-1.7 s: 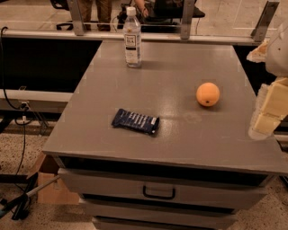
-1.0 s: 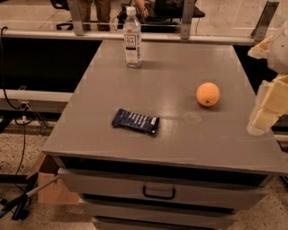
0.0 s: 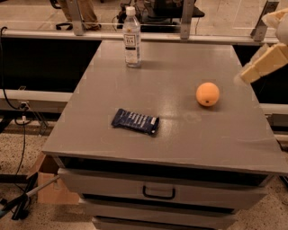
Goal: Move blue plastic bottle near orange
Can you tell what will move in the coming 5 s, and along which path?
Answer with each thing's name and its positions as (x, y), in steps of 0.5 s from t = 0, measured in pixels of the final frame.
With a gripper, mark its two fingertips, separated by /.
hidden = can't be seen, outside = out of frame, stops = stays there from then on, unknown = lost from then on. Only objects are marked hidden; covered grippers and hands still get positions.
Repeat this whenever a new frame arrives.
robot gripper with yellow fingers: (238, 81)/(264, 19) (220, 72)/(244, 19) (202, 64)/(224, 19) (186, 55)/(209, 18) (175, 46)/(202, 16) (161, 39)/(190, 14) (143, 35)/(169, 12) (134, 33)/(157, 10) (126, 34)/(148, 11) (121, 33)/(137, 15) (115, 31)/(126, 19)

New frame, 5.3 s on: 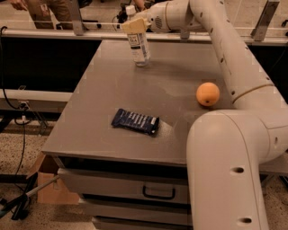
clear plastic bottle: (137, 39) (159, 33) (174, 37) (185, 46) (197, 56) (195, 57) stops
robot gripper with yellow fingers: (122, 27)/(130, 19) (144, 22)/(152, 14) (160, 25)/(168, 17) (173, 32)/(182, 24) (186, 39)/(195, 31) (185, 40)/(193, 33) (183, 41)/(192, 33) (176, 45)/(197, 31) (171, 51)/(202, 30) (182, 58)/(220, 36) (212, 63)/(255, 45)

